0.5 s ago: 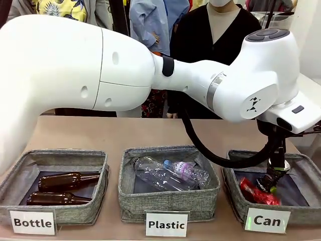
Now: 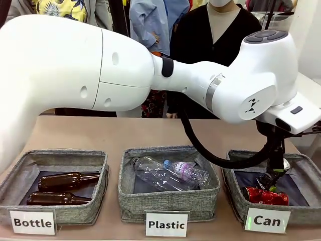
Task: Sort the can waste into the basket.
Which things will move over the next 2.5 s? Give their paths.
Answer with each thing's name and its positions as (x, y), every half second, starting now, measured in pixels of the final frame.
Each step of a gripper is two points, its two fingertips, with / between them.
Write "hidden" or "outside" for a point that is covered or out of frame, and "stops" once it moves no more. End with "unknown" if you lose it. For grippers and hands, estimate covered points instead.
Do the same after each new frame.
robot's left gripper: (279, 165)/(280, 147) (251, 160)/(251, 137) (164, 140)/(165, 120) (52, 123)/(59, 123) (49, 121)/(56, 126) (48, 120)/(55, 124)
robot's right gripper: outside outside (301, 138)/(301, 128) (245, 138)/(242, 116) (258, 135)/(261, 109) (252, 137)/(253, 112)

